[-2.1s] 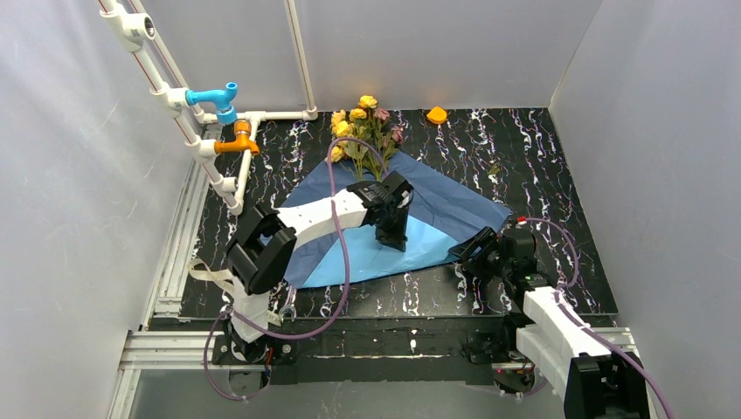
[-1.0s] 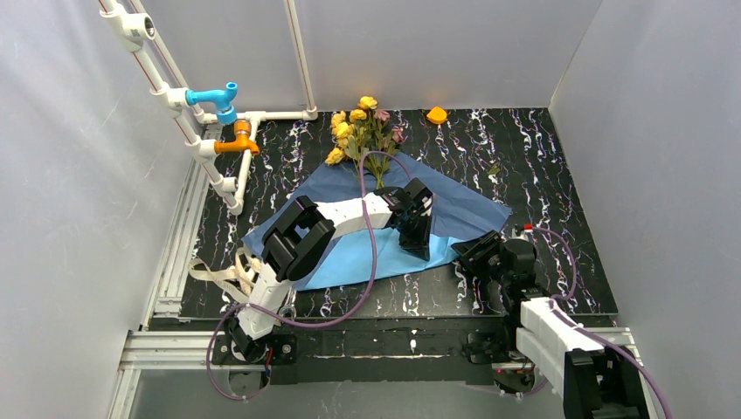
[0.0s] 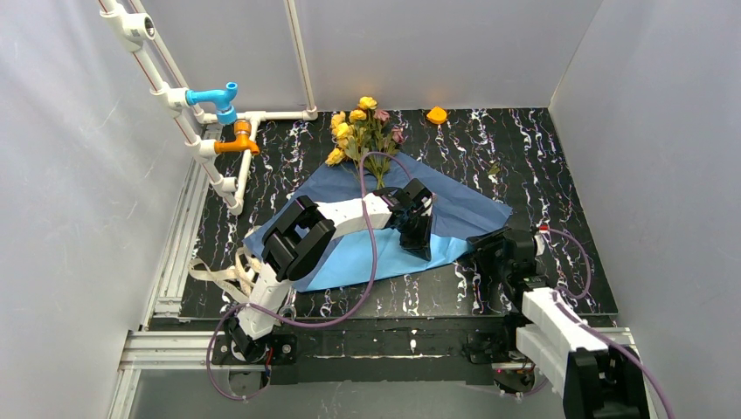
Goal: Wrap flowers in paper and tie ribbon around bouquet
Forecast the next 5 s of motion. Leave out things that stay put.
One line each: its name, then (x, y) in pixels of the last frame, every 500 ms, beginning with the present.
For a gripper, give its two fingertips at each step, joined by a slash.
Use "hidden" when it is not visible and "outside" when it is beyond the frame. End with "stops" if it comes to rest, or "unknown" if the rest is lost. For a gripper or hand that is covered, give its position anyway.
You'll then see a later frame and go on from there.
blue wrapping paper: (375, 223) (376, 223) (384, 225) (384, 225) (375, 225) (374, 225) (363, 228) stops
robot's left gripper: (429, 260)/(430, 260) (429, 260)/(430, 260) (430, 262)/(431, 262) (435, 258)/(436, 258) (435, 257)/(436, 257) (407, 242)/(409, 242) (387, 264)/(389, 264) (390, 259)/(392, 259) (360, 241)/(373, 236) (357, 220)/(375, 214) (373, 210)/(374, 209)
robot's right gripper: (470, 241)/(477, 255) (477, 253)/(477, 253) (483, 256)/(483, 256) (484, 248)/(484, 248) (455, 234)/(455, 234) (459, 223)/(459, 223) (443, 226)/(443, 226) (401, 236)/(401, 236) (393, 241)/(393, 241) stops

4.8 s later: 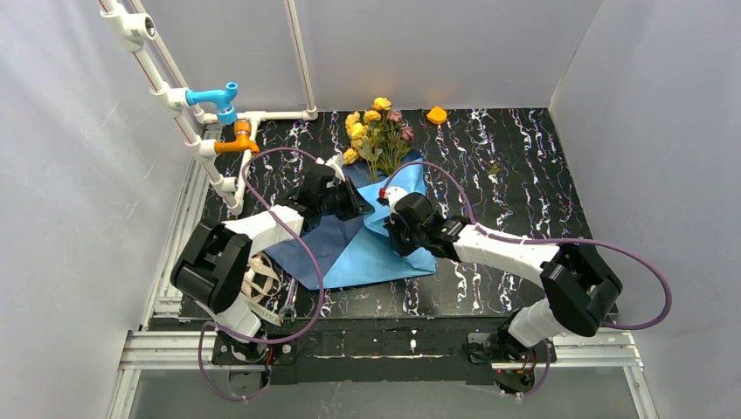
robot's left gripper: (373, 209)/(374, 208) (365, 214)/(366, 213) (363, 218)/(364, 217) (369, 219)/(370, 218) (360, 223)/(365, 221) (365, 214)/(377, 215) (389, 229)/(396, 230) (401, 252)/(403, 252) (403, 254)/(404, 254) (407, 257)/(408, 257) (409, 258)/(410, 258)
robot's right gripper: (390, 246)/(390, 246) (374, 215)/(394, 206) (388, 199)/(401, 199) (399, 229)/(416, 232) (399, 230)/(416, 233) (398, 229)/(416, 232) (399, 229)/(416, 233) (400, 229)/(416, 233) (398, 200)/(410, 202) (401, 181)/(411, 185) (406, 161)/(415, 165)

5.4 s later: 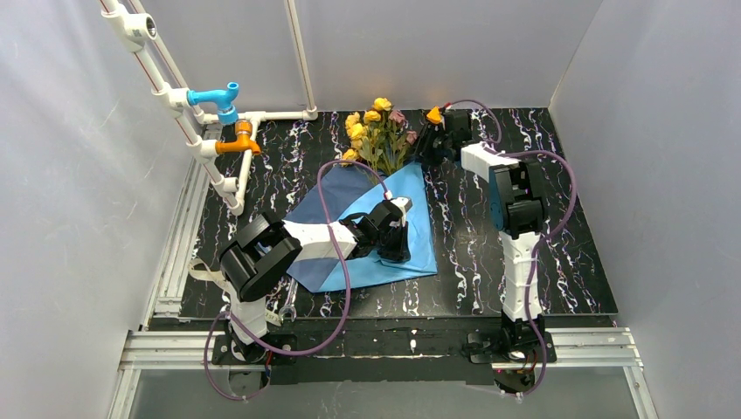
robot's left gripper: (409, 258)/(410, 259) (404, 262)/(405, 263) (396, 266)/(398, 266) (390, 275)/(391, 276) (389, 275)/(391, 275) (368, 263)/(383, 266) (276, 267)/(307, 252) (264, 261)/(282, 248) (273, 257)/(285, 246) (266, 268)/(285, 252) (259, 264)/(282, 243)
robot's right gripper: (406, 154)/(416, 159) (418, 177)/(438, 184) (415, 206)/(431, 214) (409, 212)/(422, 218) (404, 220)/(412, 225) (406, 230)/(408, 231) stops

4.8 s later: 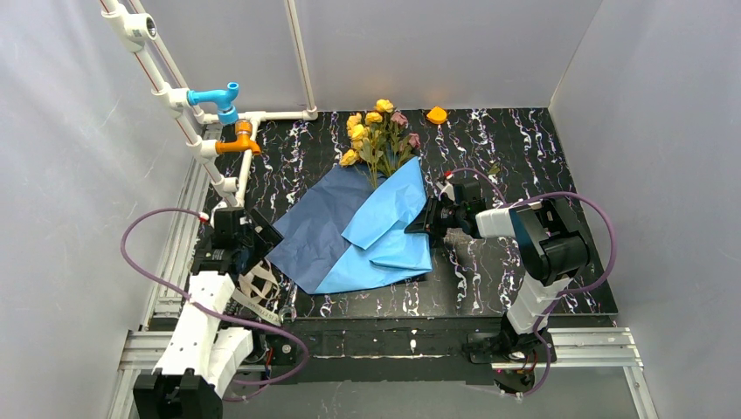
blue wrapping paper: (355, 233) (356, 232) (356, 231) (355, 233) (355, 233) (355, 234) (355, 234) (356, 234) (356, 234) (366, 230) (378, 225)
robot's left gripper: (258, 259)/(281, 237) (283, 277)/(298, 254) (287, 265)/(296, 247) (276, 266)/(284, 247) (281, 256)/(282, 255) (281, 258)/(281, 257) (281, 258)/(282, 257) (282, 259)/(282, 258) (283, 256)/(284, 255) (292, 212)/(293, 211) (346, 192)/(347, 191)
robot's right gripper: (407, 230)/(409, 232) (407, 230)/(409, 232) (407, 230)/(410, 232) (407, 230)/(410, 232) (403, 227)/(412, 232) (413, 219)/(437, 226) (419, 234)/(426, 235) (380, 261)/(386, 261) (370, 267)/(375, 266) stops

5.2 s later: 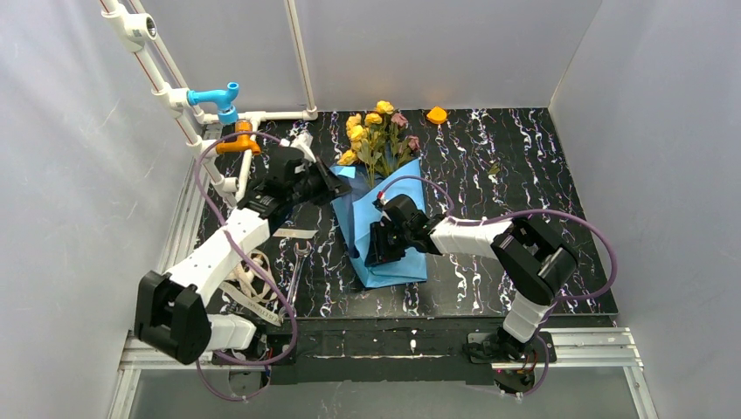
robot's left gripper: (351, 189)/(352, 188) (352, 193)/(353, 192) (347, 199)/(348, 198) (370, 188)/(371, 188) (371, 187)/(372, 187) (374, 193)/(375, 192) (398, 187)/(400, 187) (409, 203)/(410, 202) (411, 201)/(412, 201) stops
robot's right gripper: (365, 263)/(371, 262) (363, 235)/(369, 235) (351, 228)/(357, 227) (348, 221)/(353, 222) (362, 192)/(374, 192) (416, 221)/(440, 222) (408, 224)/(423, 226) (406, 224)/(422, 226) (410, 220)/(430, 221) (406, 222)/(420, 223) (413, 231)/(415, 231)

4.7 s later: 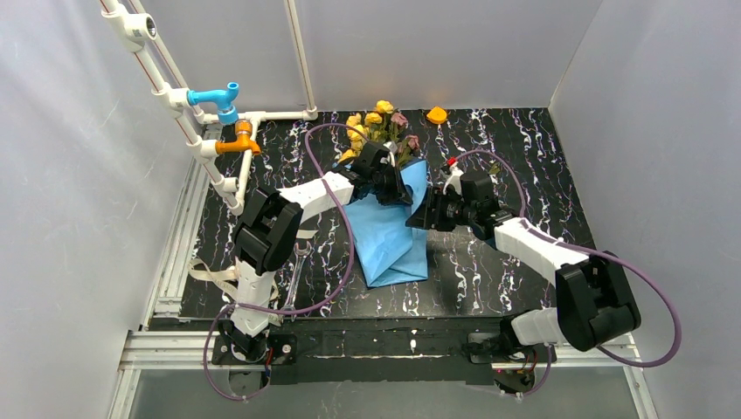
robot's left gripper: (412, 203)/(413, 203) (409, 205)/(416, 202) (396, 192)/(412, 190) (395, 237)/(403, 238) (402, 250)/(409, 250) (402, 251)/(408, 252) (402, 251)/(408, 252) (390, 209)/(411, 212) (364, 135)/(386, 134) (375, 138)/(393, 139) (375, 148)/(376, 148)
robot's right gripper: (406, 222)/(419, 223) (413, 231)/(415, 231) (418, 236)/(420, 236) (418, 231)/(424, 232) (410, 208)/(435, 211) (412, 204)/(431, 208) (419, 203)/(423, 204) (419, 203)/(419, 203) (415, 208)/(415, 208) stops

